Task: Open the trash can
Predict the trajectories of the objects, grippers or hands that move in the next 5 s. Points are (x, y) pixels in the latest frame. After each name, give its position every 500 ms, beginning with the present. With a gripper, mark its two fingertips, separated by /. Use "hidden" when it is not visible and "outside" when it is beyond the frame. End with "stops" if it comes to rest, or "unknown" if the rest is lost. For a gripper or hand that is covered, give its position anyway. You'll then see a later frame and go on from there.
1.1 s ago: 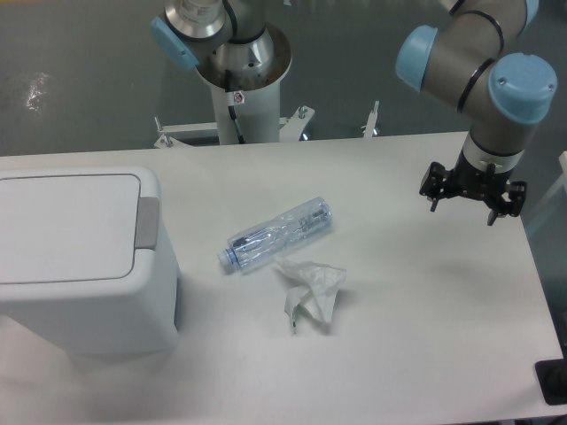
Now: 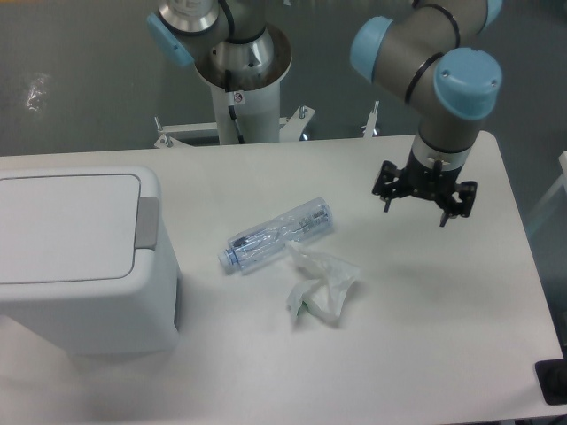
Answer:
white trash can lid: (67, 228) (67, 228) (67, 228) (67, 228) (67, 228) (67, 228) (67, 228) (67, 228) (5, 211) (6, 214) (6, 217)
gripper: (439, 220)/(387, 207) (394, 233)/(340, 222) (328, 247)/(270, 231) (263, 251)/(201, 229) (244, 234)/(183, 217) (222, 238)/(160, 222) (210, 236)/(150, 222) (216, 236)/(156, 223) (216, 238)/(156, 225) (273, 246)/(207, 233) (382, 236)/(317, 226)

